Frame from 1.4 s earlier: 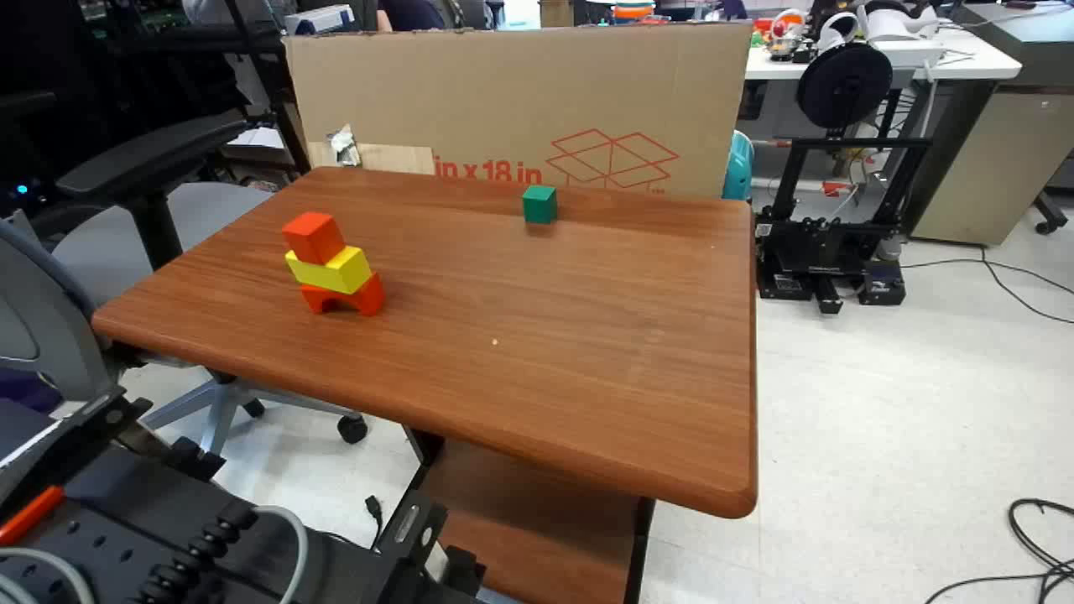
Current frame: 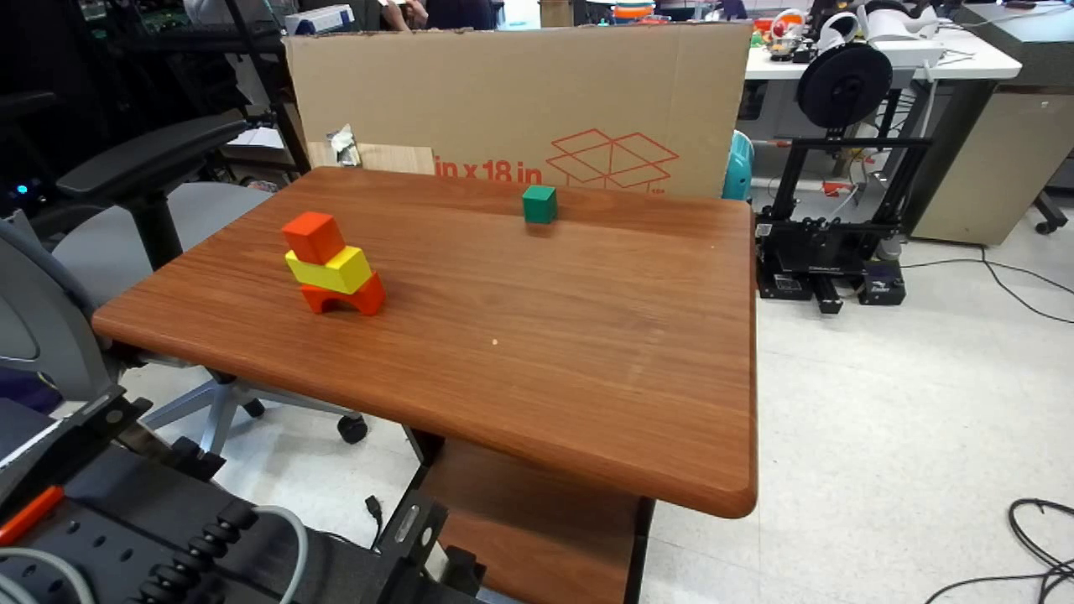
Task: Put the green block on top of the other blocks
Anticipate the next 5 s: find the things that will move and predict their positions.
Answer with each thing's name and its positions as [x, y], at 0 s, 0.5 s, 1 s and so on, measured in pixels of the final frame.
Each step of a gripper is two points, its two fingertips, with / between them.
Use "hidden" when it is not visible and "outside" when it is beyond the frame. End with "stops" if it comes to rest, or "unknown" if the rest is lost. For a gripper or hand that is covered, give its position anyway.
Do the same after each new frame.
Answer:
green cube block: [539, 205] [539, 205] [539, 205] [539, 205] [539, 205] [539, 205] [539, 205] [538, 205] [537, 205] [532, 203] [508, 168]
black two-finger gripper: outside outside outside [393, 87]/[507, 97] [425, 111]/[528, 120] [460, 136]/[551, 144] [492, 161]/[571, 169] [495, 178]/[568, 186] [504, 189]/[557, 194] [513, 195]/[547, 199] [493, 160]/[524, 163]

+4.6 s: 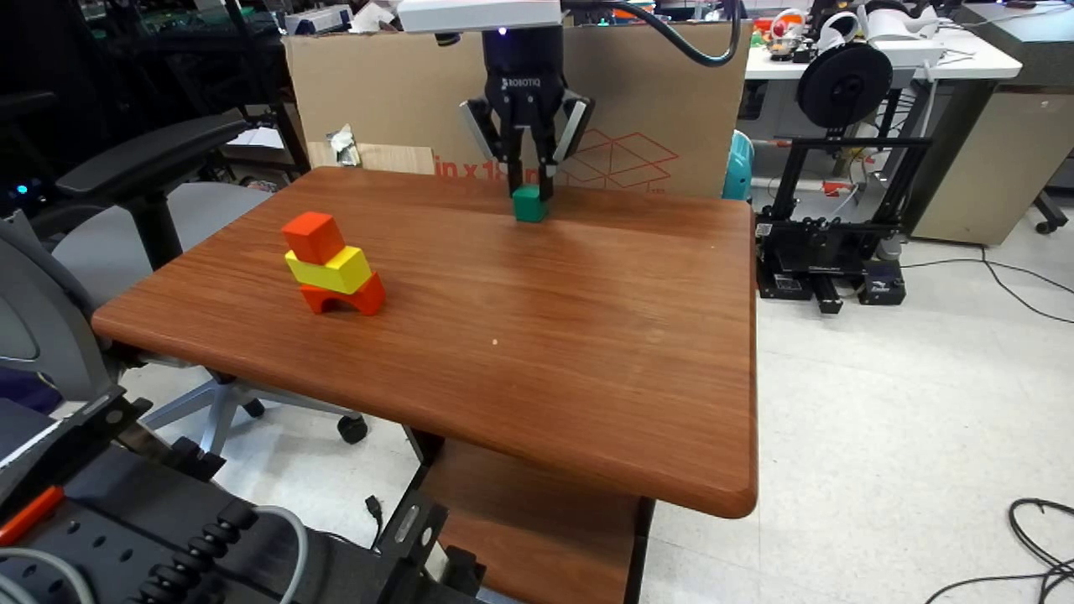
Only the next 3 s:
green cube block: [530, 203] [502, 159] [366, 109] [255, 116] [266, 151] [281, 179] [289, 203]
black two-finger gripper: [515, 196]/[545, 200] [487, 151]/[519, 154] [349, 99]/[386, 104] [239, 102]/[276, 110] [251, 136]/[282, 147] [266, 164]/[296, 176] [274, 188]/[304, 200]

